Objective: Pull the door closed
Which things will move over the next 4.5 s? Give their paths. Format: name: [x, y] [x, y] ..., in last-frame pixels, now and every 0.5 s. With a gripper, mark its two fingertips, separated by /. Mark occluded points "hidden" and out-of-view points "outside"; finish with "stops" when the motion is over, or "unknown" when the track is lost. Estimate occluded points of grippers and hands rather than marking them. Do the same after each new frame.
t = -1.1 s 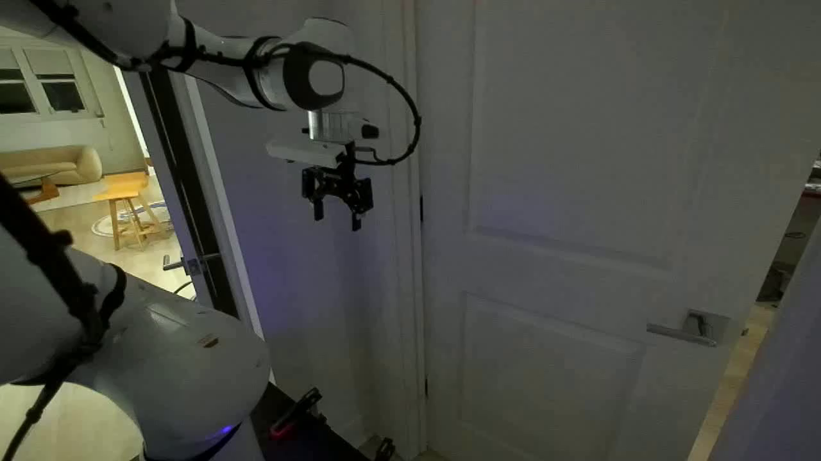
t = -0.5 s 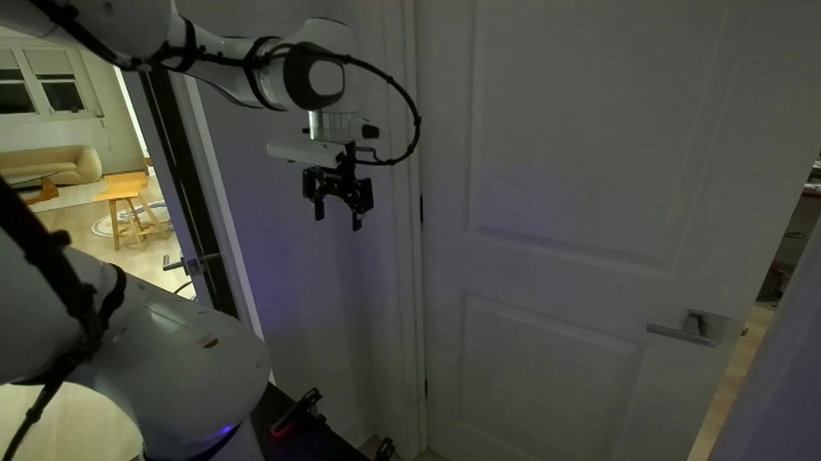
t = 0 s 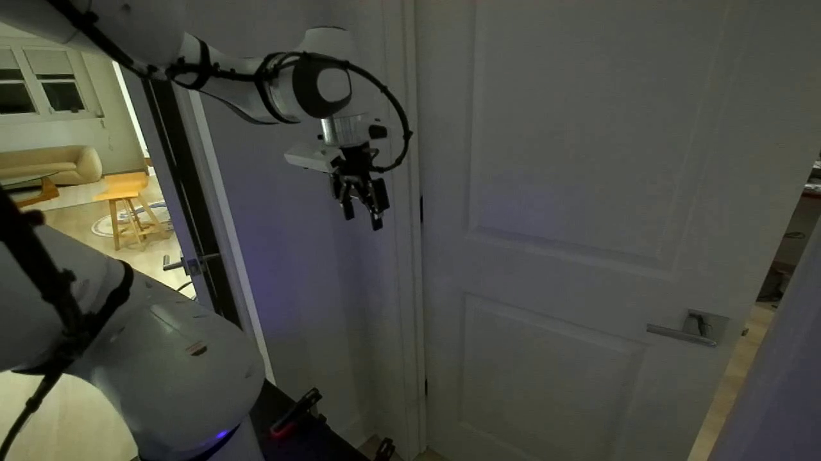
gripper: [379, 228]/[353, 219] [412, 244]/[397, 233] [461, 258]/[455, 245] [514, 272]/[518, 256] [552, 287]/[561, 270] [587, 299]/[595, 282] [631, 313]/[633, 291] [653, 328]/[652, 301] [665, 342]/[662, 314] [674, 347]/[672, 328]

